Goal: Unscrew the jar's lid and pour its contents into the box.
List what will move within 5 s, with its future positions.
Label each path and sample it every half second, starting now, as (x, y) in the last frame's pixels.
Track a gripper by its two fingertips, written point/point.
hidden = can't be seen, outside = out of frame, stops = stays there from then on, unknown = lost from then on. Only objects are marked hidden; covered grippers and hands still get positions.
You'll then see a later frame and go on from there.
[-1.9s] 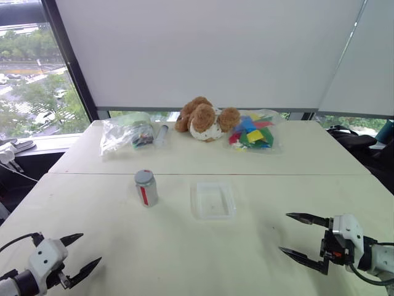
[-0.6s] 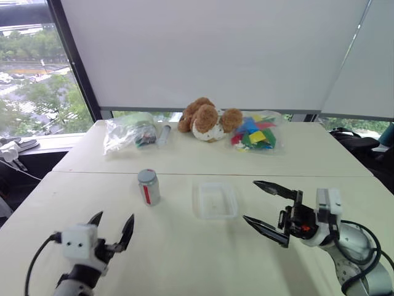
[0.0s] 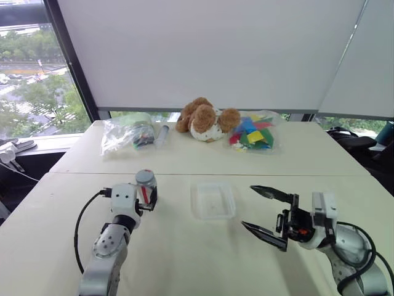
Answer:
silver jar with red stripe: (147, 189) (148, 189) (143, 187) (165, 192) (187, 198) (198, 207) (203, 213) (201, 208) (199, 203) stops
gray lid with red mark: (145, 176) (145, 176) (139, 174) (162, 178) (186, 182) (199, 190) (204, 195) (201, 190) (199, 186) stops
left gripper: (130, 184)/(156, 186) (137, 183)/(161, 184) (136, 181)/(156, 183) (164, 184)/(177, 194) (191, 187)/(198, 204) (205, 193)/(209, 217) (210, 199)/(214, 225) (208, 194)/(213, 218) (206, 190)/(210, 211) stops
right gripper: (249, 186)/(241, 221) (250, 191)/(241, 225) (249, 182)/(239, 215) (224, 178)/(214, 205) (198, 174)/(190, 195) (189, 178)/(185, 200) (185, 183)/(188, 215) (187, 170)/(185, 204) (189, 165)/(180, 194) (196, 168)/(188, 195) (204, 171)/(195, 197)

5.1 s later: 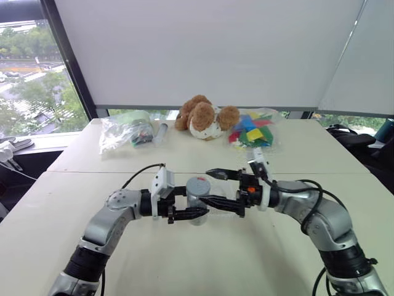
right gripper: (205, 172)/(197, 197) (200, 163)/(194, 192) (190, 165)/(182, 192) (188, 173)/(182, 199) (204, 175)/(198, 199) (219, 178)/(214, 200) (191, 172)/(184, 199) (187, 170)/(180, 195) (193, 171)/(186, 196) (199, 174)/(193, 199) (205, 177)/(202, 202)

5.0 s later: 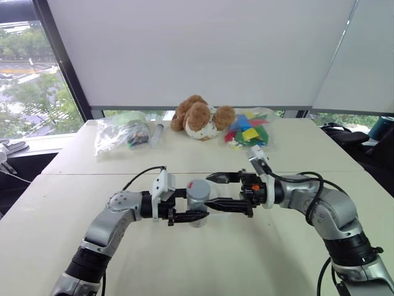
silver jar with red stripe: (198, 205) (198, 205) (198, 204) (191, 199) (182, 188) (179, 179) (190, 165) (204, 165) (196, 167) (171, 161) (145, 167)
gray lid with red mark: (198, 189) (198, 189) (198, 187) (252, 172) (289, 189) (294, 207) (298, 209) (300, 209) (299, 209) stops
small brown pellet: hidden hidden hidden hidden hidden hidden hidden hidden (210, 202) (206, 197) (204, 196)
left gripper: (206, 192)/(210, 213) (206, 192)/(210, 214) (205, 191)/(210, 212) (198, 188)/(203, 207) (188, 178)/(194, 194) (185, 170)/(191, 184) (192, 168)/(197, 157) (210, 164)/(215, 163) (198, 162)/(207, 169) (165, 155)/(181, 165) (133, 167)/(154, 172)
right gripper: (206, 178)/(203, 202) (195, 175)/(189, 200) (190, 175)/(184, 195) (244, 163)/(237, 174) (288, 178)/(275, 186) (299, 191)/(281, 200) (284, 195)/(269, 214) (280, 194)/(264, 216) (276, 193)/(260, 214) (269, 192)/(254, 217) (264, 193)/(252, 221)

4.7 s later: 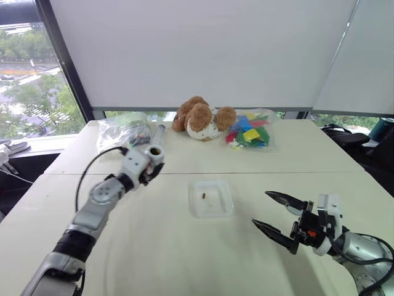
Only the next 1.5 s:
silver jar with red stripe: (153, 160) (138, 172) (123, 184) (112, 193)
left gripper: (144, 157)/(164, 163) (124, 176)/(146, 180) (104, 194)/(127, 197) (84, 210)/(109, 215)
right gripper: (265, 192)/(251, 219) (264, 194)/(252, 223) (263, 196)/(254, 228) (269, 200)/(263, 235)

